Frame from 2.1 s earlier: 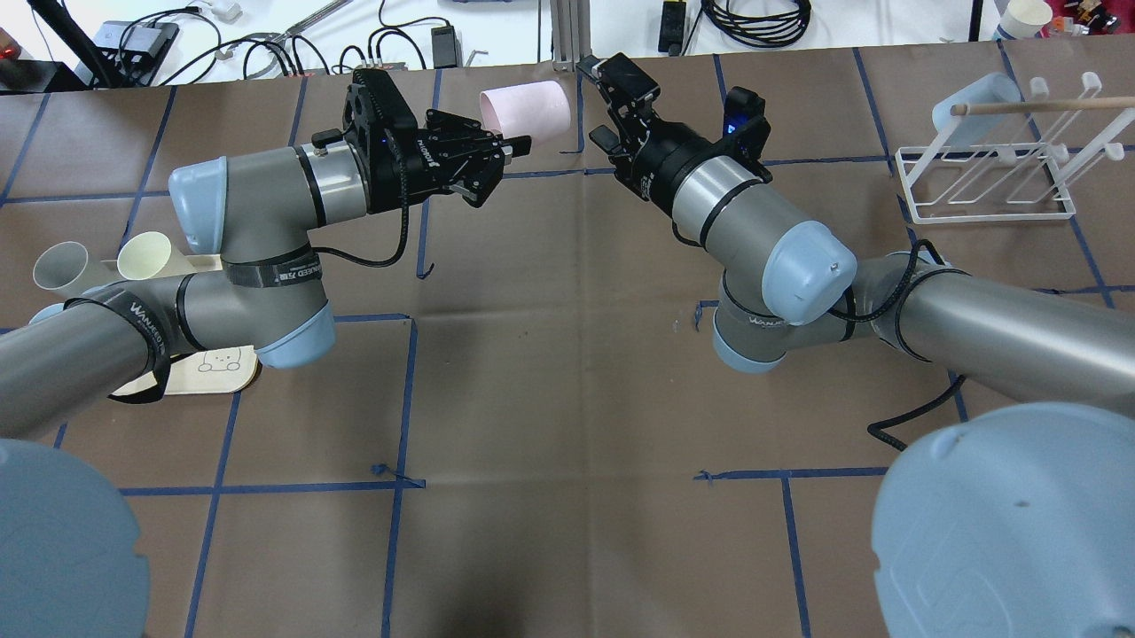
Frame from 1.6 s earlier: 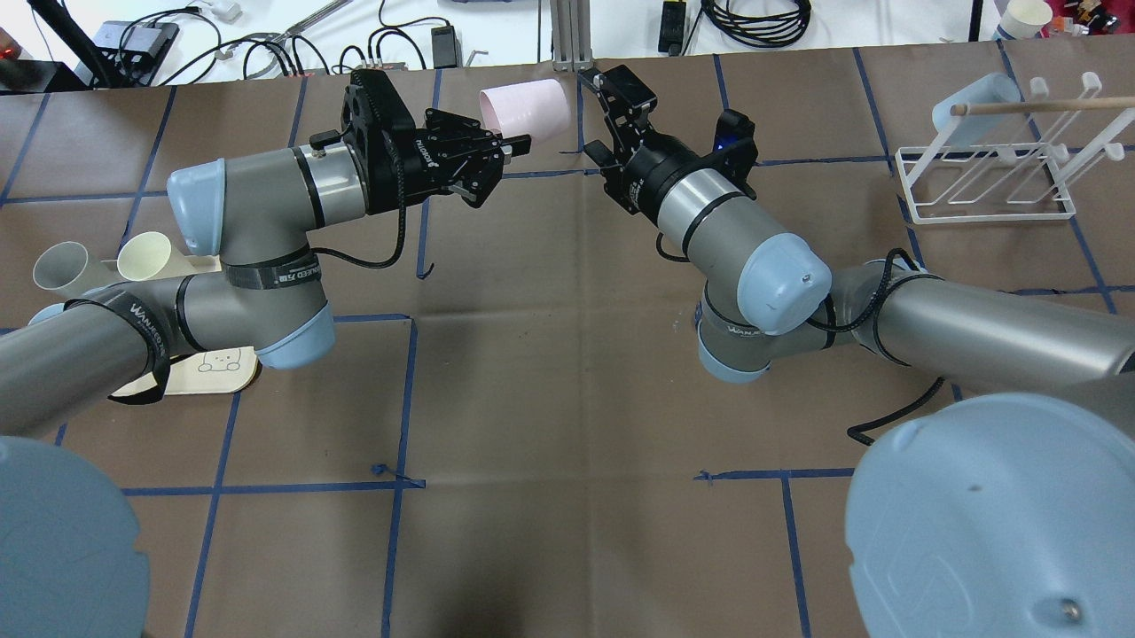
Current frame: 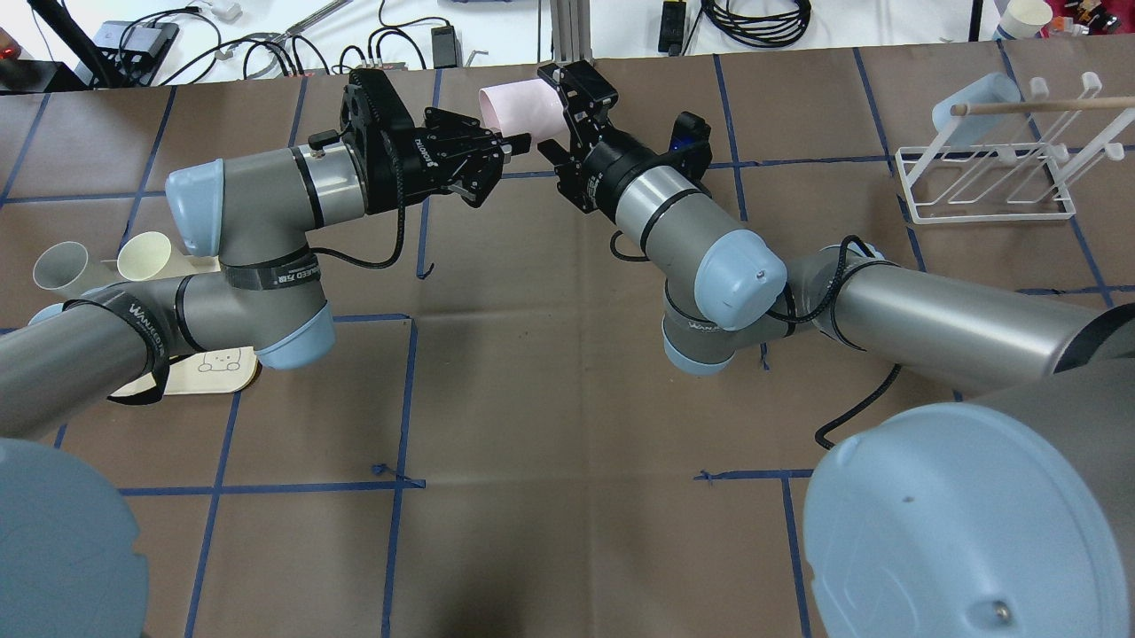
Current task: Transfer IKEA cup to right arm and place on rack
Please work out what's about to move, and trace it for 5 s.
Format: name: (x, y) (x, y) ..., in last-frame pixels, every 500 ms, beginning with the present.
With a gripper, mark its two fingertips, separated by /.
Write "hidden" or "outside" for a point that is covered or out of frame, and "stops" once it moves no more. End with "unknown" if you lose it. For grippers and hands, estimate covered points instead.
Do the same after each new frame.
pink cup: (525, 110) (525, 110) (525, 110) (525, 110) (525, 110) (527, 107) (569, 88) (641, 63) (719, 43) (807, 32) hidden
robot's left gripper: (529, 138)/(530, 140) (529, 138)/(530, 140) (529, 138)/(530, 140) (530, 138)/(531, 140) (529, 137)/(531, 139) (512, 116)/(531, 138) (463, 100)/(501, 138) (378, 100)/(421, 132) (314, 102)/(364, 119) (260, 116)/(320, 117) (265, 128)/(334, 121)
robot's right gripper: (547, 72)/(545, 141) (538, 72)/(537, 140) (530, 72)/(530, 140) (527, 73)/(527, 136) (524, 77)/(525, 126) (525, 75)/(526, 125) (564, 51)/(567, 100) (632, 24)/(646, 64) (702, 11)/(729, 33) (780, 10)/(822, 13) outside

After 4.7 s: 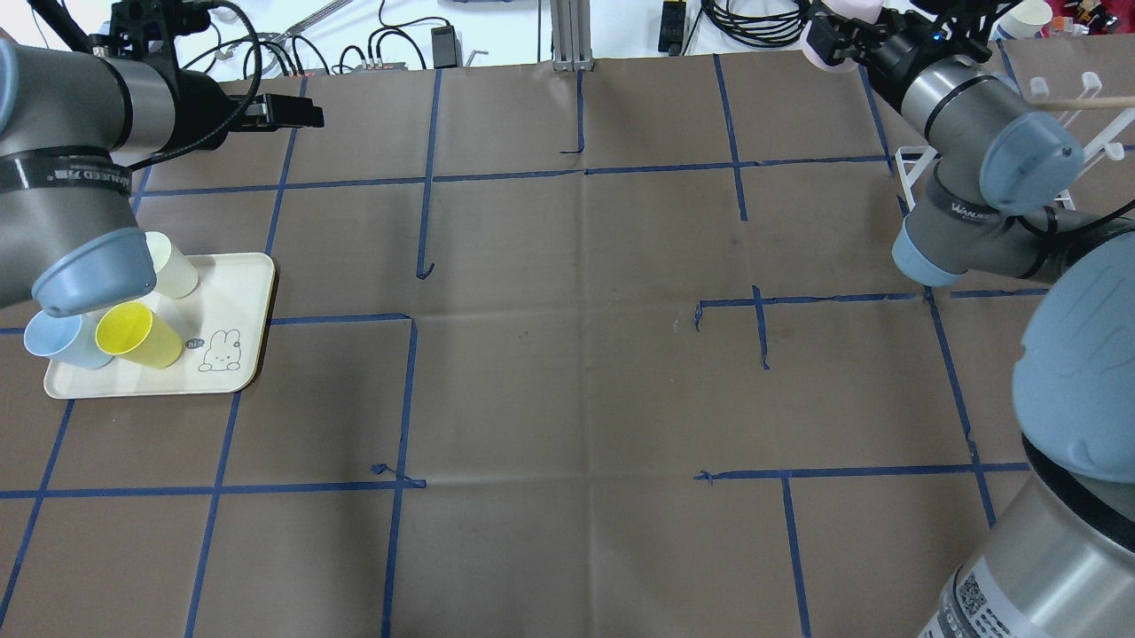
pink cup: (841, 28) hidden hidden hidden hidden hidden (1097, 46) (1084, 69) (1071, 92) (1064, 105) (1064, 105)
robot's left gripper: (257, 122)/(320, 118) (262, 139)/(335, 129) (245, 176)/(326, 163) (249, 205)/(335, 189) (257, 231)/(342, 217) (247, 226)/(334, 213) stops
robot's right gripper: (813, 7)/(858, 6) outside outside outside (1102, 5)/outside (1087, 19)/outside (1083, 30)/outside (1088, 42)/outside (1085, 41)/outside (1106, 12)/outside outside

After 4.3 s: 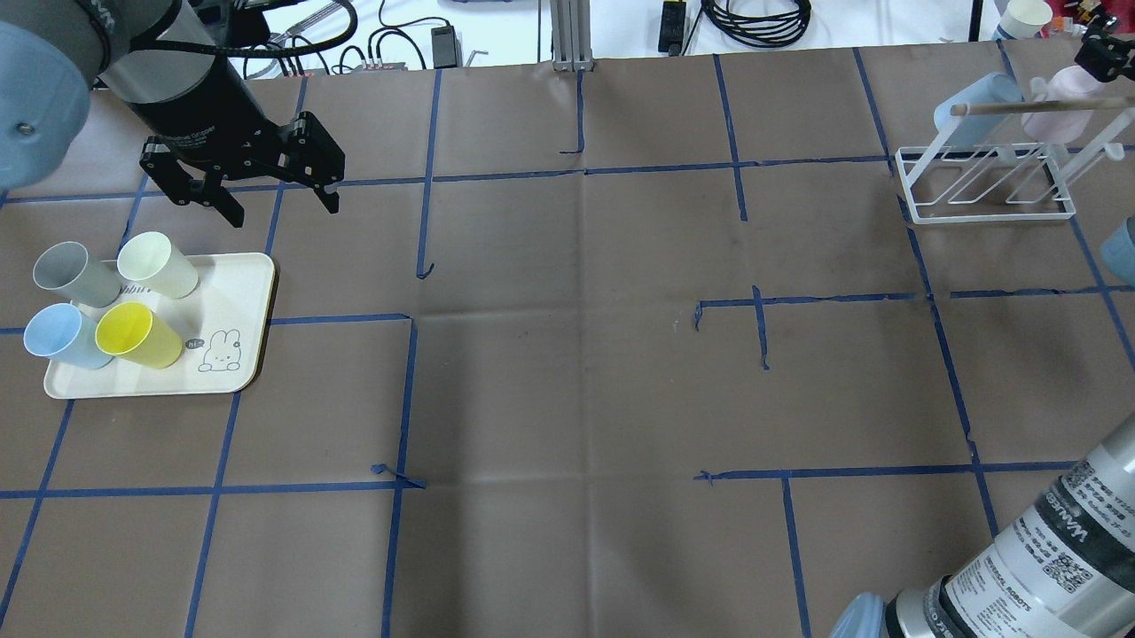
robot's right gripper: (1093, 31)/outside outside outside (1027, 16)/(1092, 37) (909, 91)/(986, 102) (862, 155)/(950, 166) (801, 225)/(902, 225) (782, 271)/(882, 268) (793, 288)/(894, 285) (782, 286)/(884, 279) (779, 284)/(881, 277)

